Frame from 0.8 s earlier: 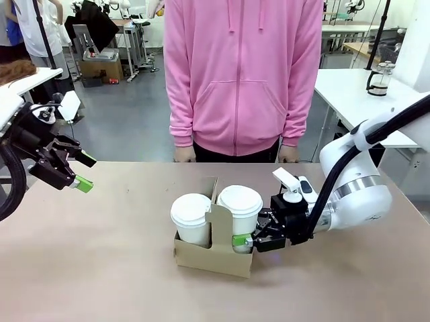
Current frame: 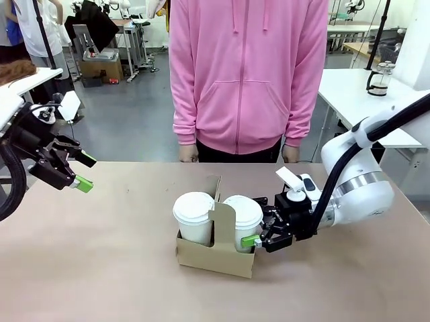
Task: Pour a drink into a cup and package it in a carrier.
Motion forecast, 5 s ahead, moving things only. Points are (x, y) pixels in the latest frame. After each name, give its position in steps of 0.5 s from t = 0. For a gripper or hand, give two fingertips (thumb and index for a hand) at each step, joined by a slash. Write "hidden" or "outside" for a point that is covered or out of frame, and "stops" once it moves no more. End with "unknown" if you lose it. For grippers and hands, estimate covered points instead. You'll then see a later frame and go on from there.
white lidded paper cup: (242, 227) (242, 227) (242, 227) (242, 227) (242, 227) (242, 227) (237, 211) (242, 170) (272, 132) (302, 93) (331, 81)
white lidded paper cup: (195, 224) (195, 224) (194, 224) (194, 224) (194, 224) (194, 224) (192, 210) (209, 174) (255, 137) (301, 100) (353, 82)
brown cardboard cup carrier: (216, 234) (216, 234) (216, 234) (216, 234) (216, 234) (216, 234) (212, 220) (223, 182) (261, 142) (300, 101) (339, 87)
hand on the left: (196, 161)/(191, 167) (196, 161)/(191, 167) (196, 162)/(191, 167) (197, 162)/(191, 167) (201, 160)/(196, 165) (218, 143)/(206, 159) (220, 180)/(212, 188) (236, 143)/(232, 146) (273, 106)/(270, 110) (310, 69)/(308, 74) (350, 56)/(351, 58)
hand on the right: (284, 161)/(288, 166) (284, 161)/(288, 165) (283, 160)/(287, 164) (282, 161)/(286, 164) (282, 161)/(286, 164) (282, 162)/(286, 164) (273, 151)/(273, 155) (270, 147)/(270, 150) outside outside outside
robot's right gripper: (229, 219)/(241, 243) (261, 199)/(271, 225) (340, 162)/(339, 180) (366, 163)/(363, 177) stops

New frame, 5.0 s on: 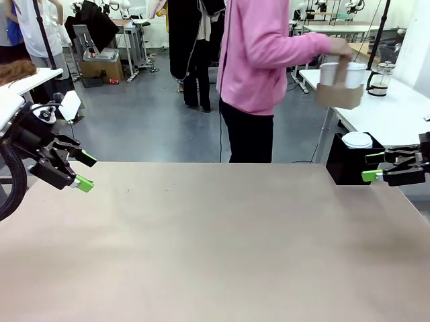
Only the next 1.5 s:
white lidded paper cup: (331, 81) (370, 85) (378, 84) (384, 84)
white lidded paper cup: (353, 82) (390, 82) (395, 82) (397, 82)
brown cardboard cup carrier: (339, 87) (380, 86) (385, 85) (388, 85)
hand on the left: (350, 56)/(351, 58) (395, 64)/(400, 64) (395, 63)/(399, 67) (396, 63)/(398, 68)

